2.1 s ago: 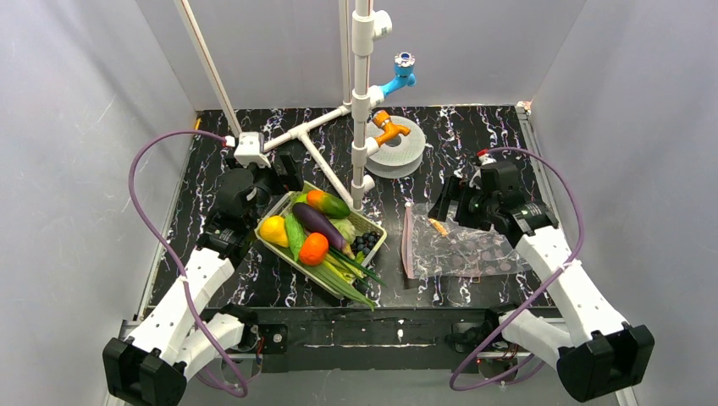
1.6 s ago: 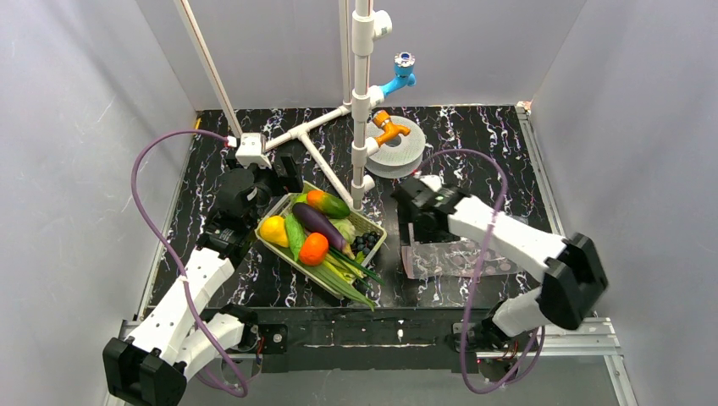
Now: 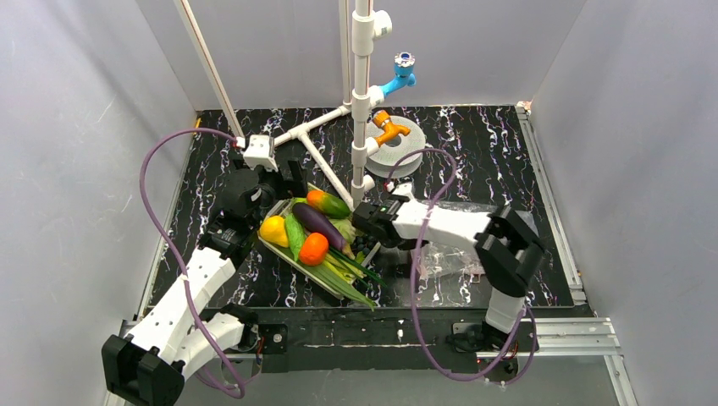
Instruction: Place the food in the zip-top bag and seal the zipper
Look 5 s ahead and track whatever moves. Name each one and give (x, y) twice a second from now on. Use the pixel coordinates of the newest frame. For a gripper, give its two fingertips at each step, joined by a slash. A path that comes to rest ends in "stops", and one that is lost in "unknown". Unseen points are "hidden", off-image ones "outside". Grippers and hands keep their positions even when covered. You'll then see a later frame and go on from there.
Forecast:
clear zip-top bag: (469, 241) (465, 225) (440, 219) (417, 221) (413, 226) (413, 231) (412, 237) (411, 240) (413, 236) (417, 231) (417, 230)
robot's left gripper: (273, 163)/(307, 168) (325, 180)/(350, 195) (377, 244)/(395, 251) (383, 240)/(405, 248) (393, 219)/(427, 229) (396, 235)/(401, 236) (391, 247)/(391, 247) (389, 249)/(389, 249) (344, 245)/(370, 251) (320, 265)/(346, 276) (352, 270)/(360, 307)
robot's right gripper: (426, 240)/(426, 240) (446, 226)/(446, 226) (451, 217)/(451, 217) (429, 225)/(429, 225) (429, 225)/(429, 225) (423, 229)/(423, 229) (412, 236)/(427, 228) (419, 225)/(419, 225) (425, 219)/(425, 219) stops

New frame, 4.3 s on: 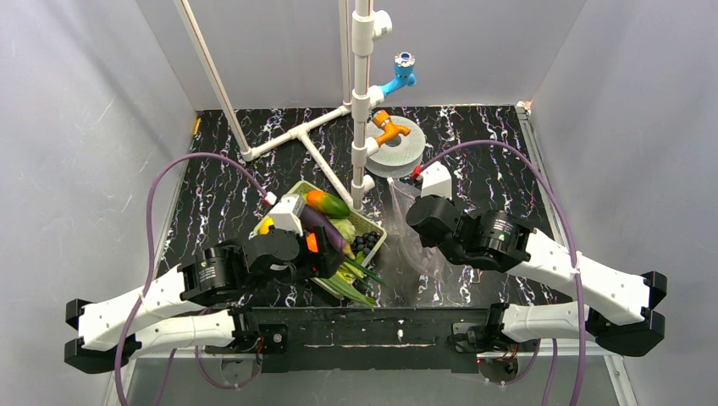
long green ridged gourd: (337, 283) (337, 283) (337, 283) hidden hidden hidden hidden (351, 250) (356, 215) (361, 182) (368, 177)
robot's left gripper: (319, 253)/(345, 257) (332, 270)/(354, 290) (360, 277)/(360, 314) (367, 285)/(365, 305) (367, 296)/(366, 299) (372, 291)/(371, 295) (381, 274)/(381, 278) (376, 218)/(378, 223) (357, 158)/(360, 161) (343, 126)/(345, 128) (338, 129)/(340, 131)
robot's right gripper: (425, 221)/(425, 221) (426, 222)/(426, 222) (426, 223)/(426, 223) (424, 224)/(424, 224) (424, 224)/(424, 224) (425, 224)/(425, 224) (425, 224)/(425, 224) (422, 225)/(422, 225) (412, 218)/(412, 218) stops

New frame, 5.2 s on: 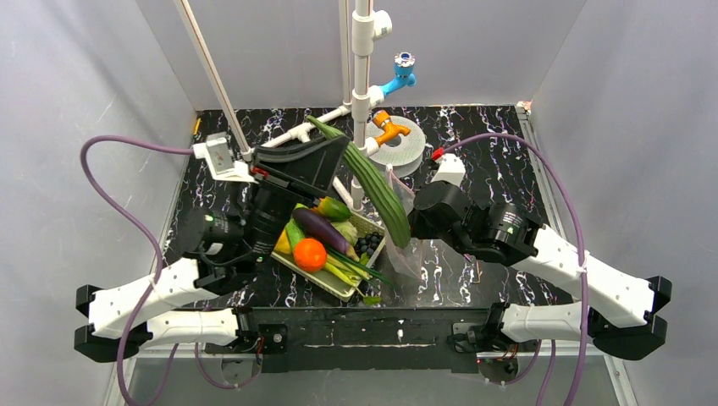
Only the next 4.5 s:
long green ridged gourd: (371, 182) (386, 201) (397, 213) (394, 221) (395, 232) (399, 232) (401, 233) (407, 229) (414, 218) (408, 213)
robot's left gripper: (342, 133)/(344, 134) (370, 159)/(372, 160) (394, 185)/(397, 186) (394, 199)/(397, 200) (389, 203)/(407, 211) (380, 214)/(392, 220) (393, 225)/(398, 229) (404, 222)/(404, 222) (413, 219)/(413, 219) (412, 222)/(412, 222)
robot's right gripper: (410, 217)/(410, 217) (410, 211)/(410, 211) (412, 200)/(412, 200) (408, 206)/(408, 206) (407, 211)/(407, 211) (408, 212)/(408, 212) (408, 213)/(408, 213) (421, 209)/(421, 209) (436, 203)/(436, 203) (449, 201)/(449, 201)

